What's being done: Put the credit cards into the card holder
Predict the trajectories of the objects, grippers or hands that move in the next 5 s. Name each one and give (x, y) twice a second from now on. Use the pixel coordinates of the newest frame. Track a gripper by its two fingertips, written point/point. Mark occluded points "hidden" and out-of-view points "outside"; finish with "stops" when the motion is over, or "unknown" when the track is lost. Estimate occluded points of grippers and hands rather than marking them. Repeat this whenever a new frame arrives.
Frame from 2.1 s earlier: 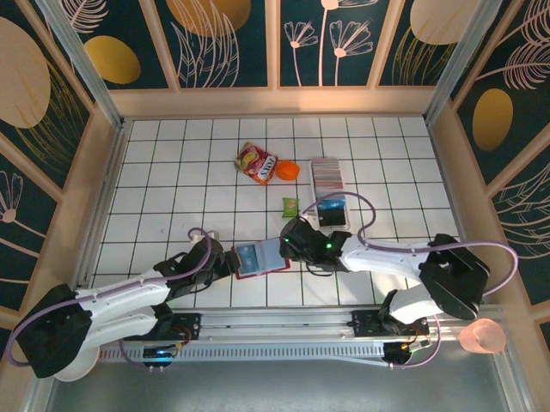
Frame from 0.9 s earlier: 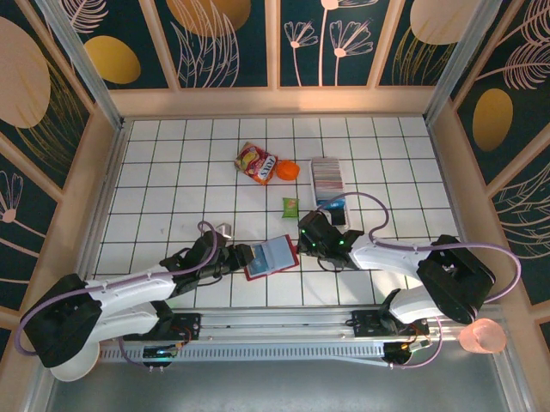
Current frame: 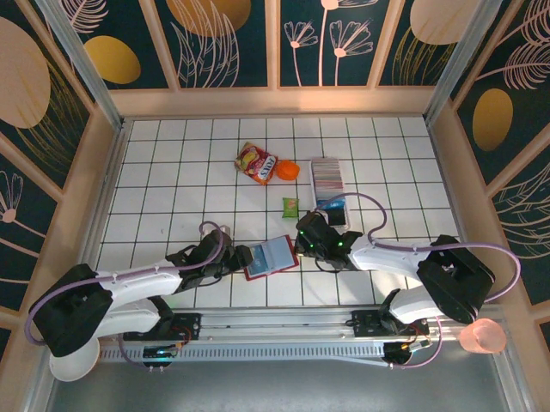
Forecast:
robot's left gripper: (239, 260)/(250, 255) (240, 260)/(250, 256) (251, 256)/(260, 251) (262, 247)/(269, 242) (272, 249)/(275, 247) (272, 250)/(272, 250) (272, 250)/(272, 250) (272, 250)/(272, 250) (272, 250)/(272, 250) (271, 250)/(271, 250) (266, 253)/(266, 253)
robot's right gripper: (300, 242)/(300, 242) (296, 245)/(296, 245) (295, 249)/(295, 249) (290, 252)/(290, 252) (293, 252)/(293, 252) (296, 250)/(296, 250) (282, 250)/(282, 250) (278, 249)/(283, 251) (280, 249)/(282, 249) (281, 249)/(281, 249) (282, 243)/(290, 246)

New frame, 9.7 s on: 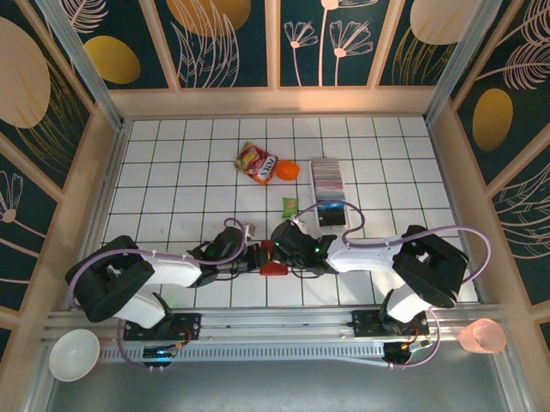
robot's left gripper: (269, 258)/(269, 258) (269, 258)/(269, 258) (269, 258)/(269, 258) (268, 258)/(268, 258) (259, 258)/(259, 258) (252, 267)/(252, 267) (244, 253)/(245, 252) (187, 207)/(213, 194) (130, 209)/(159, 192) (131, 211)/(161, 198) (137, 190)/(168, 181)
robot's right gripper: (277, 252)/(277, 252) (277, 251)/(277, 251) (276, 251)/(276, 251) (277, 255)/(277, 255) (272, 258)/(272, 258) (271, 260)/(271, 260) (271, 258)/(273, 258) (282, 202)/(298, 207) (371, 176)/(402, 181) (370, 194)/(399, 198) (370, 183)/(399, 185)

